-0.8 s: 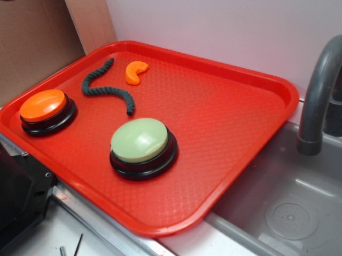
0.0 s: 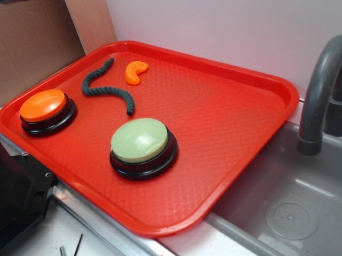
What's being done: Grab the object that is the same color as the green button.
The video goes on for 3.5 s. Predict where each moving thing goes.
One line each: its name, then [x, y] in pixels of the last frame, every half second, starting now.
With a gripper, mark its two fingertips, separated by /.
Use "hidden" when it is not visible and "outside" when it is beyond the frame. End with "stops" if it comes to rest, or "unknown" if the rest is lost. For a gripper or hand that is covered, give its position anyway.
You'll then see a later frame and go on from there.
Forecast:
dark green rope: [105, 89] [105, 89] [105, 89] [106, 89] [106, 90] [107, 90] [97, 85] [87, 79]
robot's right gripper: outside/[23, 0] [35, 41]/[79, 23] [88, 82]/[122, 63] [109, 95]/[142, 78] [118, 105]/[147, 91] [127, 103]/[142, 96] [119, 92]/[130, 88] [85, 61]/[97, 59]

